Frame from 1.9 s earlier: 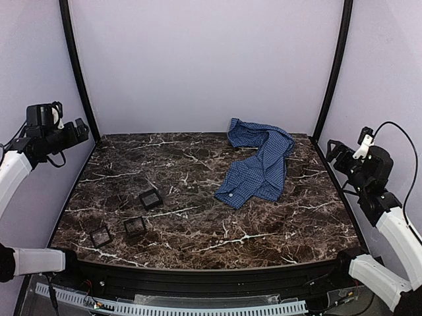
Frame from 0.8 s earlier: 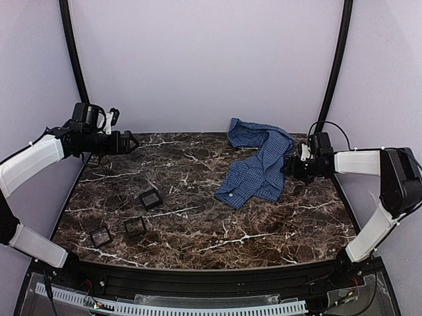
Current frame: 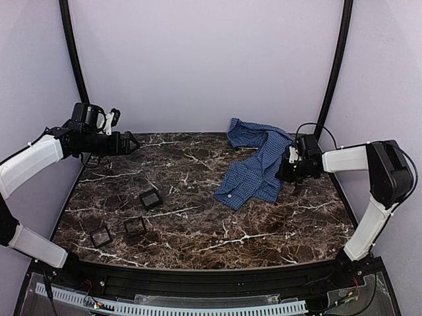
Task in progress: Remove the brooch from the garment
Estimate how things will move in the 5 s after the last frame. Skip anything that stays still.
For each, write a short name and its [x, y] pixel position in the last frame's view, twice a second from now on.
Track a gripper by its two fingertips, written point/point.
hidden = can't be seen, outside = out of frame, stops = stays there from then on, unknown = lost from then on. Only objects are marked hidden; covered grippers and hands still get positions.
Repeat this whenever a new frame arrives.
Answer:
blue checked shirt: [256, 165] [234, 204] [230, 213] [229, 216] [229, 215] [236, 207] [229, 219] [222, 231] stops
left gripper: [140, 143]/[140, 146] [157, 151]/[157, 155] [196, 181]/[194, 186] [215, 196]/[214, 200] [215, 198]/[214, 202] [209, 197]/[208, 201] [199, 190]/[199, 196] [189, 183]/[189, 191] [189, 199]/[188, 205] [195, 205]/[194, 210] [200, 207]/[199, 211]
right gripper: [278, 173]/[276, 176] [242, 198]/[241, 201] [244, 179]/[245, 184] [258, 172]/[258, 181] [264, 175]/[264, 181] [270, 152]/[270, 156] [224, 190]/[228, 195] [178, 228]/[186, 234] [215, 185]/[219, 192] [236, 178]/[239, 187] [246, 187]/[247, 192]

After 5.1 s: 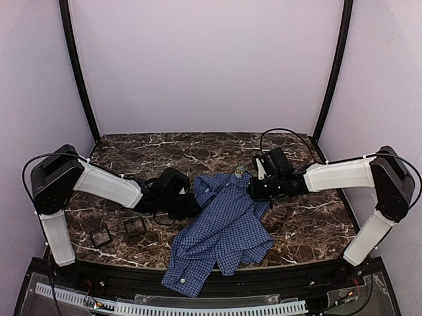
blue checked shirt: [220, 230] [221, 219] [245, 147] [239, 193] [241, 204] [241, 205] [241, 205] [241, 205] [240, 202] [240, 174] [251, 139]
round blue brooch with white back: hidden hidden hidden hidden [223, 201] [223, 201] [223, 201] [223, 200] [226, 195] [232, 162] [242, 127]
round portrait brooch: [239, 171] hidden hidden [246, 161] [232, 203] [231, 207] [231, 207] [231, 206] [233, 202] [236, 177] [237, 151]
left gripper: [200, 208]/[200, 211] [195, 173]/[195, 175] [203, 108]/[203, 111] [185, 175]/[185, 177] [183, 175]/[183, 178] [193, 183]/[191, 190] [192, 192]/[189, 199] [189, 195]/[187, 198] [184, 187]/[183, 190] [179, 131]/[179, 133] [167, 72]/[167, 75]
right gripper: [248, 190]/[249, 194] [256, 158]/[256, 162] [278, 109]/[278, 113] [260, 169]/[260, 172] [266, 172]/[268, 178] [249, 167]/[251, 174] [240, 164]/[242, 169] [243, 165]/[244, 168] [254, 146]/[254, 149] [284, 105]/[283, 109] [328, 62]/[327, 65]

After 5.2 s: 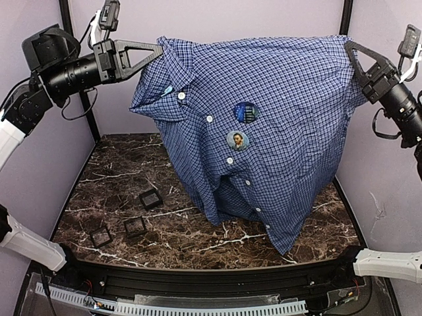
blue checked shirt: [256, 124] [241, 203] [239, 225] stops
round blue brooch with white back: [245, 113] [235, 184] [233, 208] [233, 208] [233, 208] [233, 208] [233, 208] hidden hidden hidden hidden
round portrait brooch: [237, 140] [231, 203] [230, 219] stops
left gripper: [162, 48]/[162, 51] [192, 138]/[191, 140] [200, 167]/[197, 172] [197, 146]/[193, 152] [187, 144]/[185, 149] [183, 147]/[181, 151] stops
right gripper: [347, 43]/[345, 47] [290, 125]/[290, 128] [263, 159]/[264, 164] [241, 164]/[244, 172] [228, 184]/[232, 191] [224, 198]/[231, 203] [222, 206]/[233, 208] [223, 210]/[235, 209] stops

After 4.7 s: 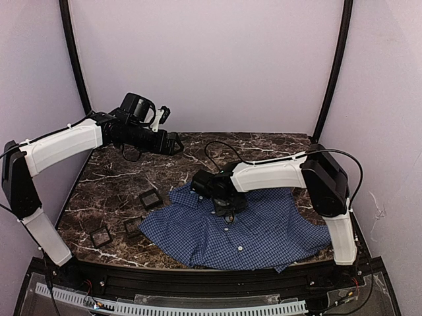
blue checked shirt: [239, 226] [240, 226] [240, 226] [239, 226] [238, 226] [238, 225] [237, 221] [236, 218] stops
round blue brooch with white back: hidden hidden hidden [231, 199] [230, 191] [233, 183] [231, 168] [226, 159] [226, 161] [227, 159] [229, 158]
round portrait brooch: [229, 218] [231, 217] [230, 217] [228, 216] [227, 211] [228, 203] [227, 189] [222, 180] [222, 182] [224, 182] hidden
left gripper: [184, 147]/[183, 151] [184, 147]/[183, 151] [192, 153]/[191, 156] [200, 161]/[199, 164] [207, 169]/[206, 172] [210, 169]/[209, 172] [211, 166]/[210, 169] [212, 167]/[211, 170] [218, 176]/[216, 179] [221, 178]/[220, 181] [226, 173]/[224, 176]
right gripper: [223, 213]/[235, 211] [227, 211]/[234, 209] [229, 205]/[233, 205] [230, 197]/[232, 199] [231, 187]/[232, 191] [234, 179]/[235, 183] [233, 166]/[233, 169] [228, 157]/[228, 160] [228, 159]/[228, 162] [229, 158]/[229, 161] [231, 156]/[231, 160]

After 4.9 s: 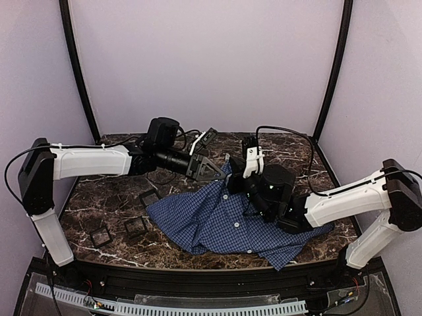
blue checked shirt: [237, 218] [235, 214] [235, 211] [236, 208] [236, 210] [235, 218] [236, 224] stops
round blue brooch with white back: [228, 159] [236, 151] [240, 145] [241, 141] [238, 145] [228, 165] [216, 190] stops
round portrait brooch: hidden [233, 173] [234, 169] [235, 166] [232, 170] [221, 186] [207, 206] [207, 208] [210, 209] stops
left gripper: [226, 175]/[225, 178] [223, 159]/[222, 162] [228, 149]/[228, 152] [235, 145]/[235, 148] [235, 152]/[235, 155] [224, 170]/[223, 172] [211, 192]/[209, 194] [210, 195]/[209, 197] [211, 197]/[210, 199] stops
right gripper: [229, 157]/[229, 161] [240, 150]/[239, 154] [245, 144]/[244, 148] [248, 140]/[246, 143] [245, 143]/[243, 146] [236, 155]/[235, 159] [225, 179]/[227, 183] [220, 187]/[221, 191] stops

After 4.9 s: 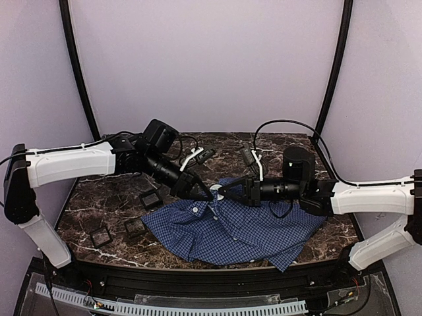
round blue brooch with white back: [216, 192] [217, 192] [213, 191] [209, 192] [206, 194] [212, 190] [213, 188] [214, 188] [216, 189] [225, 192] [229, 188]
round portrait brooch: [212, 209] [212, 210] [209, 210] [205, 211] [203, 212] [207, 209] [209, 206] stops
left gripper: [213, 198]/[212, 200] [214, 198]/[212, 200] [210, 197]/[209, 199] [206, 198]/[205, 200] [204, 200]/[202, 202] [209, 196]/[208, 198] [210, 194]/[209, 196] [211, 195]/[210, 197] [211, 193]/[210, 195] [211, 188]/[210, 191] [206, 180]/[206, 185]
right gripper: [219, 189]/[219, 192] [218, 191]/[218, 194] [213, 190]/[214, 193] [209, 191]/[210, 194] [206, 193]/[207, 196] [215, 189]/[216, 196] [220, 192]/[221, 196] [217, 191]/[217, 194] [217, 190]/[218, 193] [227, 193]/[227, 195] [231, 190]/[231, 192]

